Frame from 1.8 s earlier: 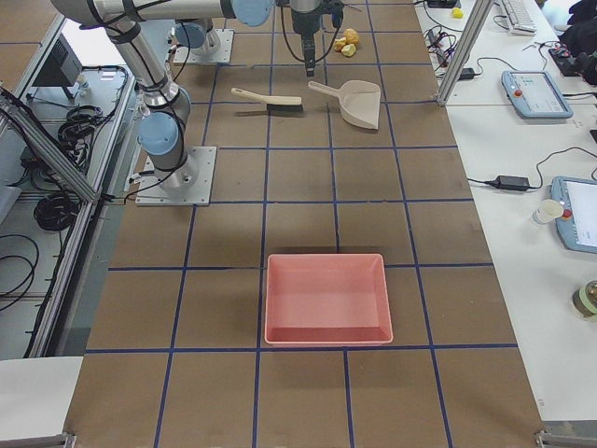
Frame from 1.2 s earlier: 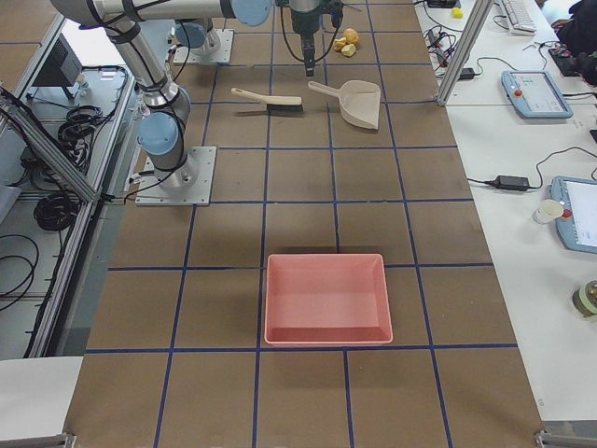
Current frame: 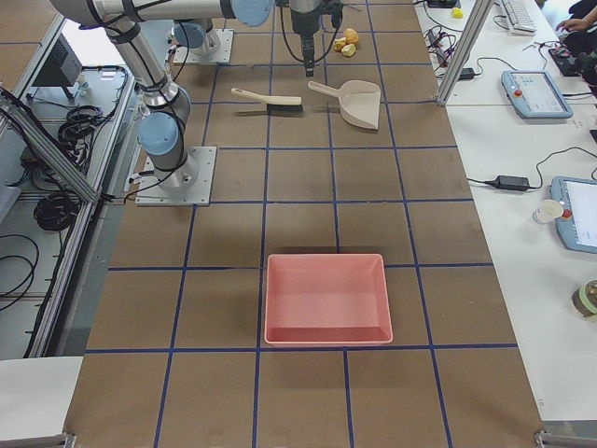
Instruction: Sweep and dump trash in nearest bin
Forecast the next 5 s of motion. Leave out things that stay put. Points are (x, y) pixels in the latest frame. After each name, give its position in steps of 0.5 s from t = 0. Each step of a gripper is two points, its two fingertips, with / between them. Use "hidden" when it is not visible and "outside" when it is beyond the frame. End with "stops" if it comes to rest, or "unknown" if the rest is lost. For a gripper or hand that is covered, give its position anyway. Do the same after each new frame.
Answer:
robot's left gripper: outside/(314, 7) outside outside outside outside outside/(307, 5) (312, 12)/(307, 22) (323, 34)/(321, 45) (320, 62)/(316, 74) (322, 73)/(318, 86) (320, 81)/(316, 94)
robot's right gripper: (308, 57)/(310, 75) (308, 56)/(310, 75) (308, 56)/(310, 75) (308, 56)/(310, 74) (297, 57)/(298, 76) (284, 54)/(281, 74) (272, 61)/(269, 80) (266, 68)/(261, 86) (261, 73)/(256, 91) (260, 74)/(255, 92) (257, 75)/(251, 92)

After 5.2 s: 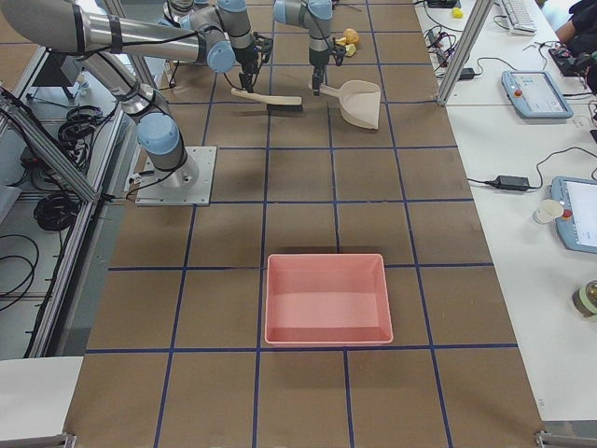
beige dustpan: (356, 102) (360, 96) (365, 90) (367, 73) (367, 46) (359, 27) (347, 14) (340, 8) (341, 10) (342, 13) (342, 18)
robot's left gripper: (319, 83)/(315, 95) (318, 88)/(317, 95) (322, 85)/(321, 90) (332, 59)/(331, 64) (332, 25)/(329, 28) (326, 2)/(321, 5) outside outside outside outside outside
robot's right gripper: (256, 75)/(251, 93) (257, 75)/(251, 93) (257, 75)/(251, 92) (257, 75)/(252, 93) (256, 77)/(252, 93) (254, 83)/(250, 98) (253, 88)/(249, 103) (254, 89)/(250, 104) stops

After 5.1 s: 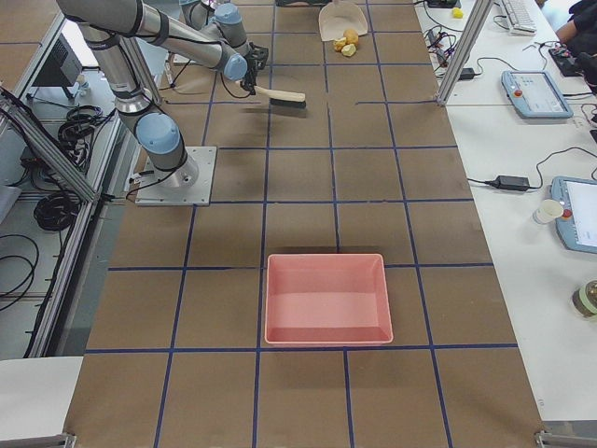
beige hand brush with black bristles: (276, 96) (292, 78) (307, 60) (318, 57) (329, 53) (336, 48) (333, 41) (331, 33) (334, 29) (339, 27) (343, 24)
yellow trash piece: (349, 50) (349, 50) (349, 50) hidden hidden hidden hidden (342, 39) (343, 38) stops
robot's right gripper: (255, 91)/(253, 95) (265, 72)/(264, 76) (284, 59)/(284, 63) (303, 46)/(303, 50) (313, 47)/(314, 50) (317, 49)/(318, 52) (315, 45)/(316, 48) (310, 33)/(310, 36) (303, 17)/(303, 21) (306, 12)/(306, 16) (318, 17)/(319, 21)

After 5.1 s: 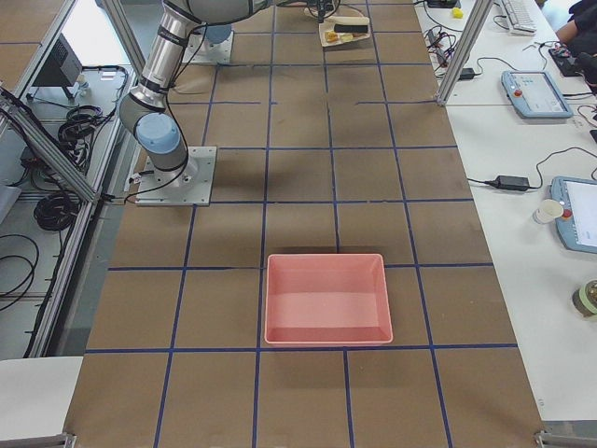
beige hand brush with black bristles: (344, 23) (334, 45) (311, 59) (290, 72) (281, 81) (283, 86) (284, 89) (284, 91) stops
beige dustpan: (343, 25) (349, 10) hidden hidden hidden hidden hidden hidden hidden hidden hidden
small golden trash piece: (332, 36) (338, 20) hidden hidden hidden hidden hidden hidden hidden hidden hidden
yellow trash piece: (346, 35) (353, 18) hidden hidden hidden hidden hidden hidden hidden hidden hidden
robot's left gripper: (335, 6)/(329, 7) (333, 3)/(327, 4) outside outside outside outside outside outside outside outside outside
robot's right gripper: (320, 20)/(321, 24) (312, 42)/(313, 46) (290, 54)/(290, 58) (263, 66)/(263, 70) (257, 77)/(257, 82) (260, 83)/(260, 87) (262, 87)/(262, 92) stops

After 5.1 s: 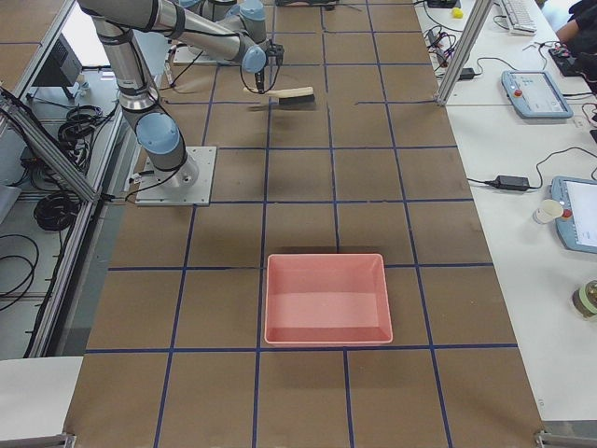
beige dustpan: hidden hidden hidden (347, 1) (356, 19) (364, 40) (368, 64) (368, 87) (366, 93) stops
robot's left gripper: outside outside outside outside outside/(324, 0) (333, 18)/(329, 21) (333, 44)/(330, 48) (331, 70)/(329, 74) (330, 80)/(328, 84) (330, 82)/(329, 87) (330, 73)/(330, 83)
robot's right gripper: (262, 89)/(261, 94) (265, 85)/(265, 93) (282, 67)/(283, 81) (292, 60)/(292, 76) (300, 54)/(298, 69) (307, 55)/(308, 71) (307, 60)/(309, 77) (306, 62)/(309, 79) (304, 61)/(307, 78) (306, 60)/(309, 77) (307, 67)/(310, 82)

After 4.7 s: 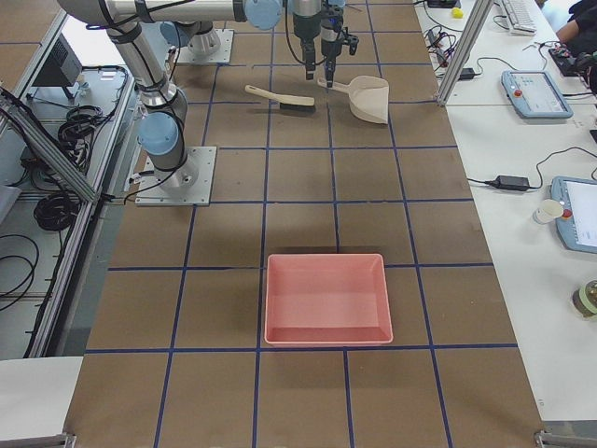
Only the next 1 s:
robot's left gripper: (329, 82)/(329, 87) (332, 63)/(332, 75) (325, 20)/(325, 31)

